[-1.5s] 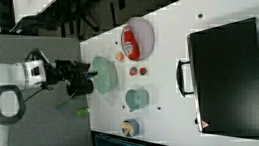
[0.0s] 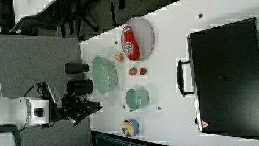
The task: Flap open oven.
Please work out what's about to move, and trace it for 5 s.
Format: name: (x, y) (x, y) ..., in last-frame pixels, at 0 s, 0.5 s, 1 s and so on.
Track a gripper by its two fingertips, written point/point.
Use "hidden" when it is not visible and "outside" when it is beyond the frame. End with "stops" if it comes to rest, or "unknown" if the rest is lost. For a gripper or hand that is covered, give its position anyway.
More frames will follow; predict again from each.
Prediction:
robot gripper: (102, 107)/(100, 103) (124, 100)/(123, 98) (147, 92)/(146, 92) (169, 85)/(169, 87) (180, 82)/(180, 85) (191, 81)/(190, 83) (189, 80)/(188, 82) (184, 78)/(183, 80) (180, 78)/(180, 79) (178, 79)/(177, 80) (176, 79)/(175, 81)

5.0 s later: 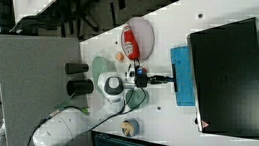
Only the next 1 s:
robot gripper: (176, 79)/(175, 81) (162, 73)/(162, 74) (154, 69)/(153, 71)

